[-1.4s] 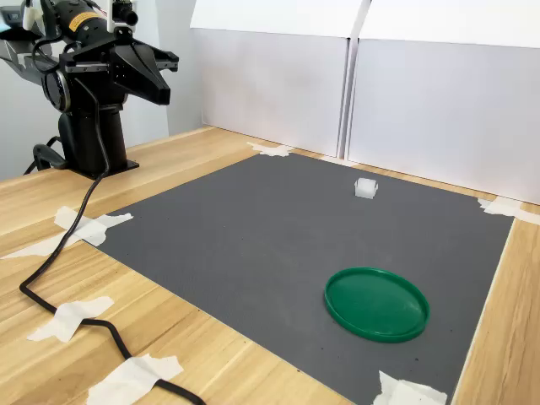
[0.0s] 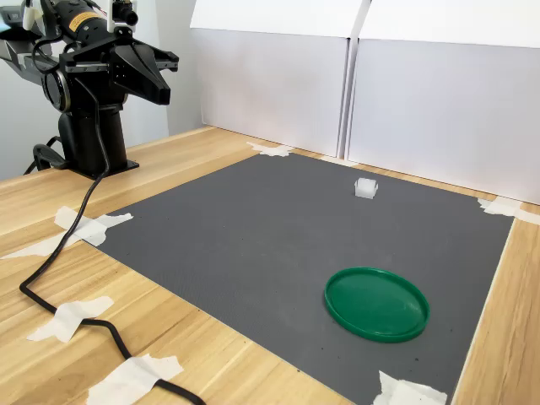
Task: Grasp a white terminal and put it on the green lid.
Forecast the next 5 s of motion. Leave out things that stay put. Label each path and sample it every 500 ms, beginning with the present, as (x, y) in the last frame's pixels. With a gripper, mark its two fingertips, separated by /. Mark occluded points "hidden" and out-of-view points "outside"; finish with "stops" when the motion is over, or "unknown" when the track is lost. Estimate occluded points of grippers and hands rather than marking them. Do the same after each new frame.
gripper: (166, 100)/(166, 100) (169, 112)/(169, 112) (204, 87)/(204, 87) (250, 113)/(238, 120) (287, 105)/(264, 124) (327, 115)/(310, 132) (362, 143)/(353, 159) (365, 170)/(356, 187) (369, 177)/(361, 194) (369, 184)/(362, 199) (368, 190)/(365, 195)

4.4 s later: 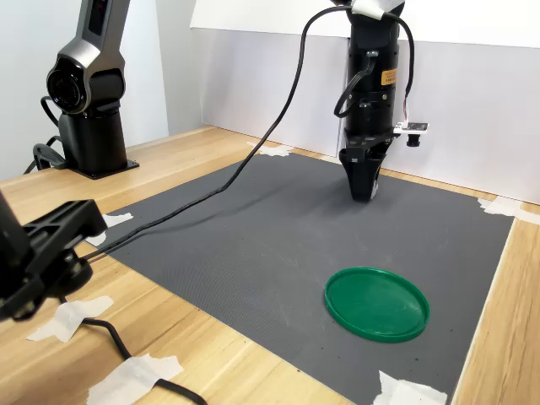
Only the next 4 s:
white terminal: (366, 188) (366, 188) (366, 181) (362, 188) (367, 233) (366, 262) (363, 284) (362, 298) (362, 298)
gripper: (368, 183)/(361, 199) (368, 189)/(365, 196) (365, 190)/(364, 193) (361, 191)/(358, 195) (365, 240)/(359, 245) (361, 269)/(355, 277) (374, 262)/(357, 292) (367, 169)/(353, 179) (239, 11)/(239, 11)

